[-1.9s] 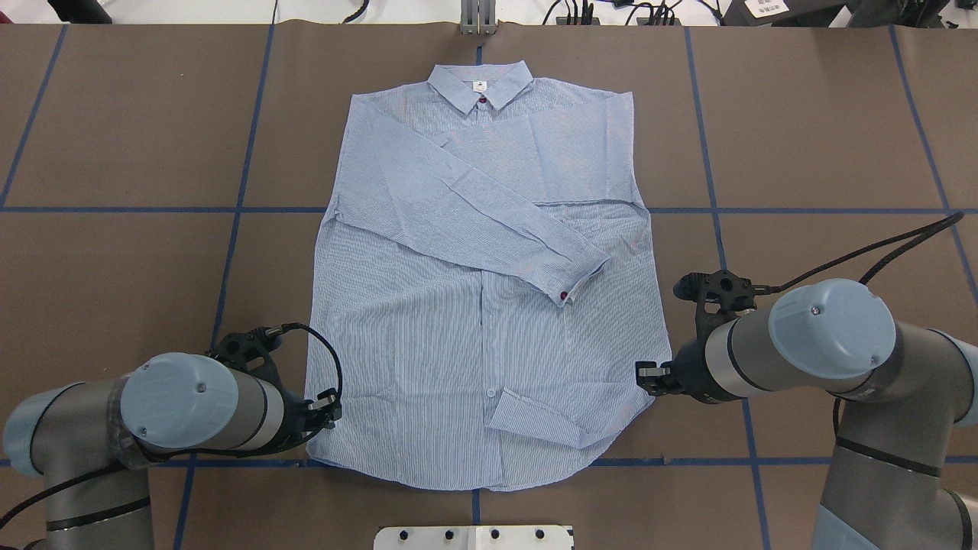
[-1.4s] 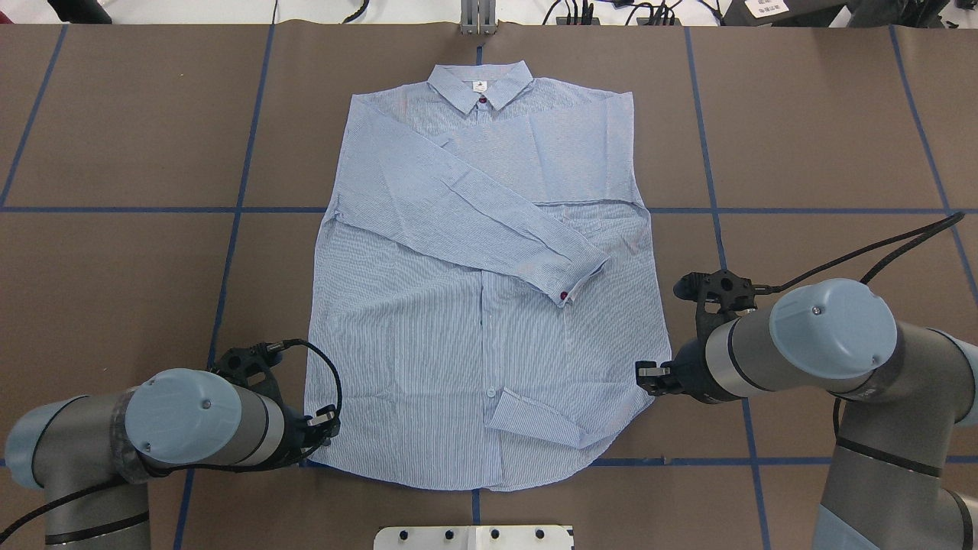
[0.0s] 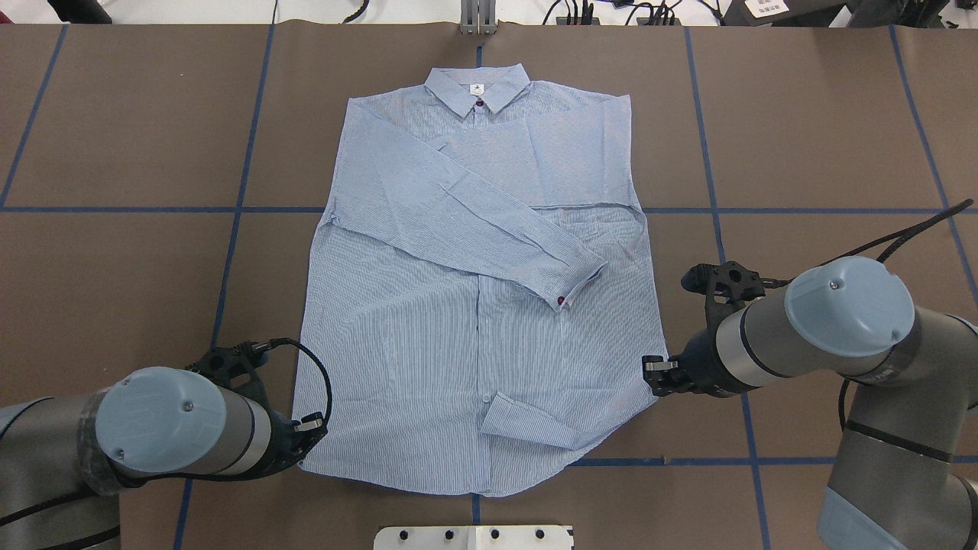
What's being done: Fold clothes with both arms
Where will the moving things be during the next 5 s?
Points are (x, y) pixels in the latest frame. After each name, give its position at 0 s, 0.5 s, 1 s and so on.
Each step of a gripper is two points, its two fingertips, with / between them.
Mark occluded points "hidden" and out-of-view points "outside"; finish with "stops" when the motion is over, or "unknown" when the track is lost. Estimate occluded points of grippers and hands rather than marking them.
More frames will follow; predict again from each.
light blue striped shirt: (481, 287) (477, 298) (469, 326) (463, 350) (465, 358) (465, 349) (460, 319) (458, 281) (452, 264) (446, 252) (447, 248)
robot's left gripper: (299, 451)/(300, 450) (291, 461)/(291, 461) (265, 502)/(265, 502) outside outside (283, 531)/(284, 531) (272, 436)/(272, 436) (255, 361)/(255, 361) (253, 288)/(253, 288) (243, 233)/(244, 232) (260, 207)/(260, 207)
robot's right gripper: (656, 388)/(657, 388) (658, 398)/(659, 398) (665, 423)/(666, 423) (696, 459)/(697, 459) (710, 472)/(711, 472) (705, 415)/(706, 415) (683, 337)/(683, 337) (654, 255)/(654, 255) (622, 196)/(623, 197) (613, 155)/(614, 155) (610, 144)/(610, 144)

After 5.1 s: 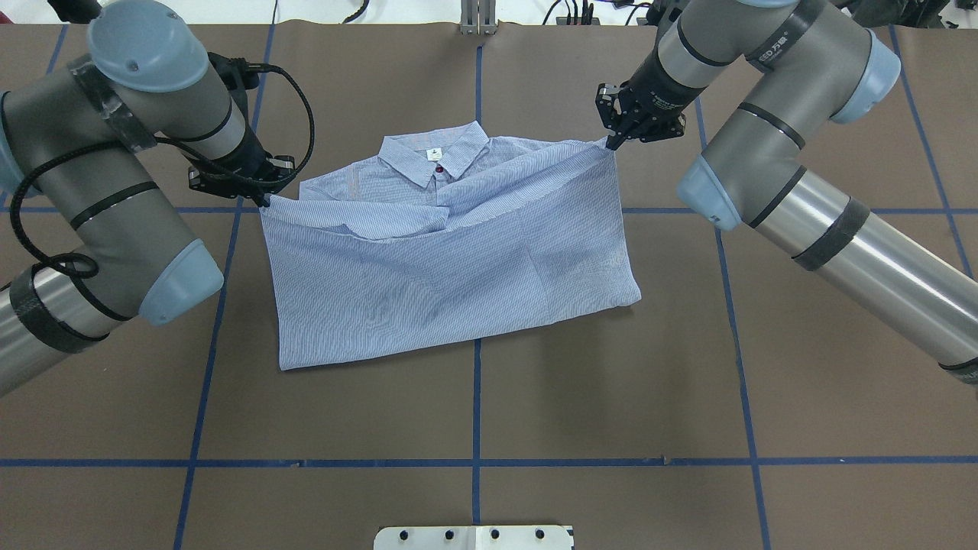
light blue striped shirt: (448, 247) (447, 245) (445, 244) (449, 243) (451, 243) (451, 243) (451, 243) (451, 243) (451, 243) (458, 249) (496, 281)
robot's left gripper: (263, 201)/(264, 201) (256, 187)/(257, 187) (255, 186)/(255, 186) (245, 182)/(265, 180) (219, 171)/(280, 166) (220, 167)/(283, 162) (218, 166)/(283, 160) (217, 166)/(282, 160) (215, 167)/(280, 161) stops
robot's right gripper: (611, 144)/(611, 144) (618, 149)/(618, 150) (613, 148)/(613, 148) (601, 138)/(613, 142) (579, 150)/(628, 164) (580, 218)/(634, 229) (600, 251)/(650, 260) (604, 269)/(641, 276) (620, 276)/(620, 276) (633, 295)/(633, 295) (665, 357)/(666, 357)

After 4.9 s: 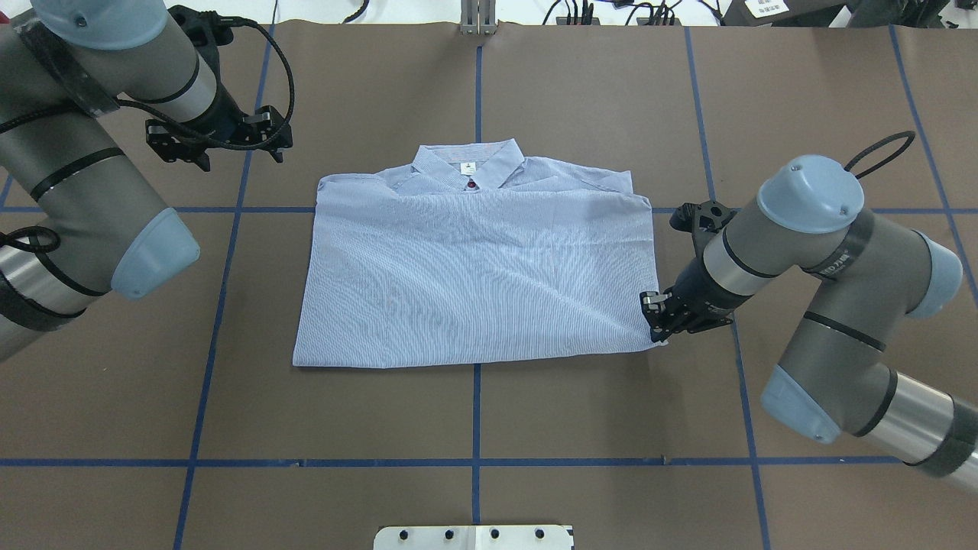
light blue striped shirt: (480, 264) (533, 321) (573, 364) (582, 376) stops
robot's left gripper: (210, 165)/(277, 158) (208, 160)/(275, 152) (209, 166)/(277, 157) (244, 216)/(311, 210) (338, 344)/(398, 328) (369, 395)/(421, 376) (357, 401)/(407, 381) (353, 403)/(401, 384) (358, 410)/(401, 393) (371, 407)/(395, 398) (384, 402)/(385, 401)
robot's right gripper: (655, 337)/(655, 337) (704, 421)/(704, 421) (735, 528)/(735, 528) (687, 463)/(719, 469) (642, 299)/(702, 320) (631, 260)/(691, 283) (628, 258)/(688, 281) (628, 258)/(688, 281) (629, 257)/(689, 280) (632, 253)/(692, 277) (634, 251)/(694, 275)

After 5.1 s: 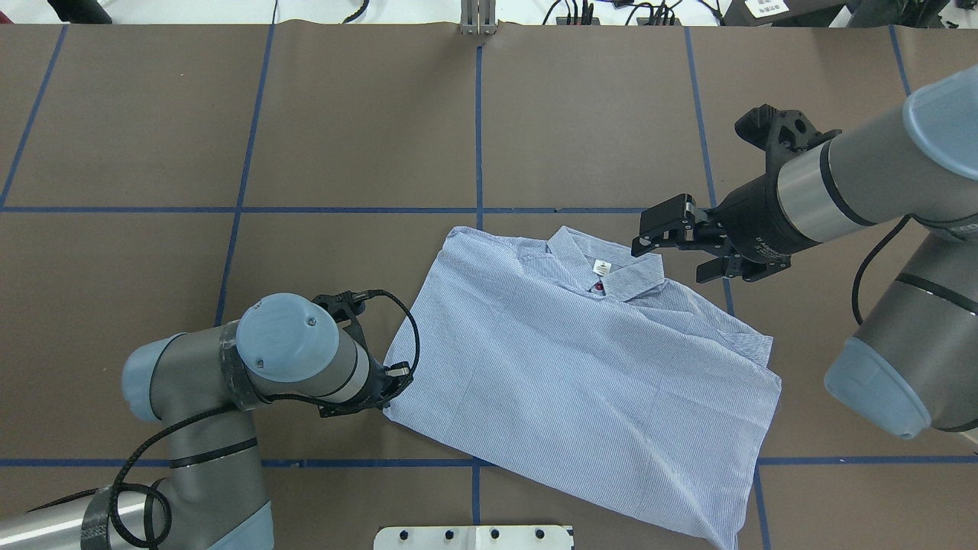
light blue striped shirt: (582, 376) (562, 366) (528, 335) (513, 300) (505, 285) stops
robot's left gripper: (383, 400)/(384, 399) (352, 339)/(353, 338) (363, 229)/(364, 228) (393, 158)/(394, 158) (398, 127)/(399, 127) (393, 120)/(406, 115) (364, 117)/(415, 99) stops
robot's right gripper: (635, 250)/(694, 274) (638, 246)/(697, 270) (640, 241)/(699, 265) (642, 234)/(700, 258) (643, 230)/(701, 255) (635, 232)/(693, 252) (616, 263)/(674, 274) (590, 296)/(646, 303) (565, 313)/(616, 317) (559, 322)/(590, 324) (548, 330)/(576, 331)

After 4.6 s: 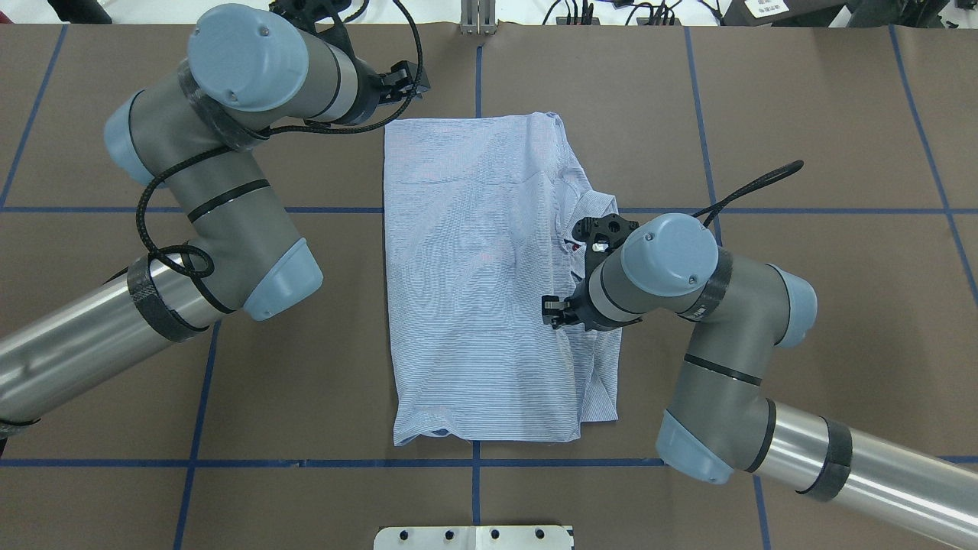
robot's right gripper: (556, 323)/(586, 324) (548, 331)/(575, 332) (561, 334)/(561, 334) (555, 335)/(555, 335) (573, 330)/(573, 330) (574, 324)/(574, 324) (555, 321)/(563, 322) (551, 338)/(564, 340) (545, 359)/(574, 363) (546, 373)/(574, 377) (545, 382)/(565, 385)

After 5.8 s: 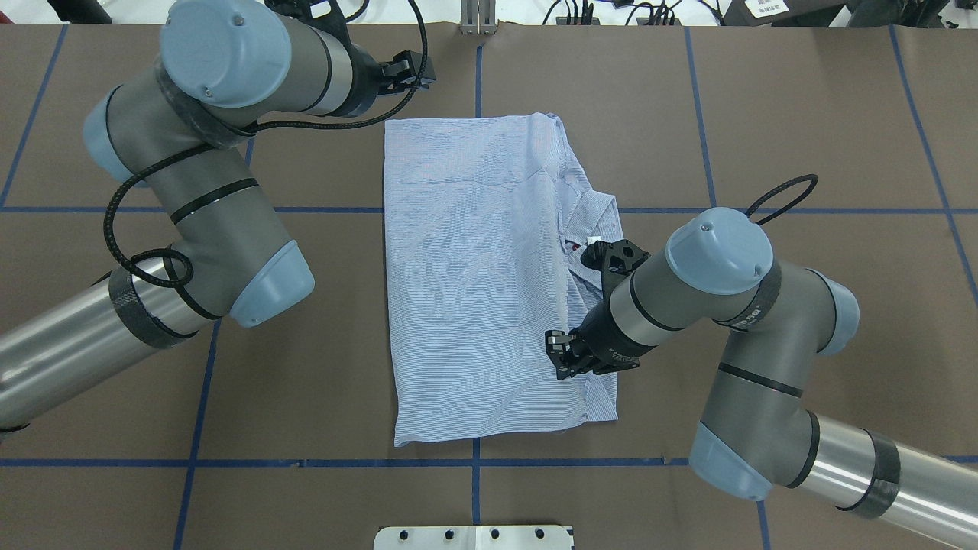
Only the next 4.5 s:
robot's right gripper: (561, 374)/(561, 374) (582, 377)/(582, 377) (561, 379)/(597, 383) (539, 318)/(600, 326) (572, 264)/(629, 263) (574, 254)/(622, 250) (566, 254)/(612, 252) (576, 250)/(620, 251) (559, 253)/(604, 254) (550, 259)/(594, 260)

